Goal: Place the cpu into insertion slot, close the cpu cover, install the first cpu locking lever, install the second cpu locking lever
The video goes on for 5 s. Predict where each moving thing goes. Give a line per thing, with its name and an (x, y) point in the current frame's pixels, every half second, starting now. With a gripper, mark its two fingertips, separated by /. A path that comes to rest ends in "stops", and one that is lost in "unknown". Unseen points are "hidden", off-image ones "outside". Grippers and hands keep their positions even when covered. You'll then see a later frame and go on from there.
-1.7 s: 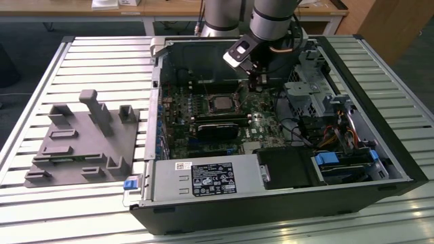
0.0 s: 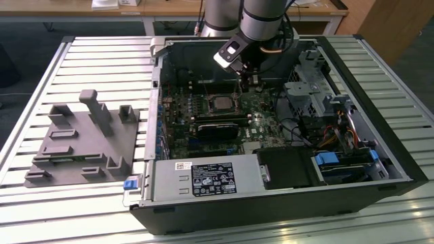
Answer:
gripper: (242, 95)/(242, 95) (240, 95)/(240, 95) (239, 95)/(239, 95) (237, 97)/(237, 96) (237, 97)/(237, 97) (236, 97)/(236, 97) (235, 98)/(235, 97) (234, 98)/(234, 98) (233, 99)/(233, 99) (231, 99)/(231, 99) (227, 100)/(227, 100)

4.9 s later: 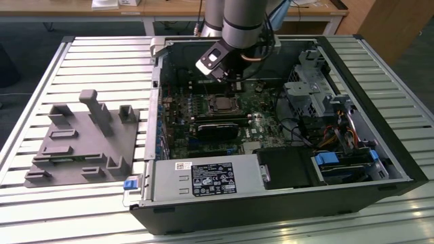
metal CPU locking lever: (229, 91) (228, 92) (226, 93) (224, 94) (224, 95) stops
gripper: (228, 100)/(228, 100) (225, 101)/(225, 101) (222, 103)/(222, 102) (219, 104)/(219, 103) (217, 105)/(217, 104) (216, 106)/(216, 106) (217, 105)/(216, 105) (217, 104)/(217, 104) (219, 104)/(219, 104) (221, 104)/(221, 104) (222, 104)/(222, 104)

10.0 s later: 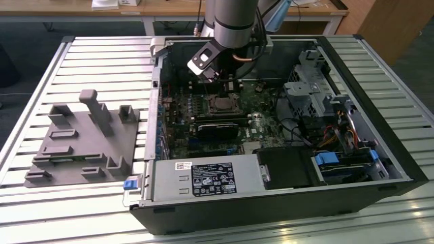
gripper: (223, 100)/(223, 100) (223, 99)/(223, 99) (223, 97)/(223, 97) (224, 95)/(224, 95) (224, 92)/(224, 92) stops

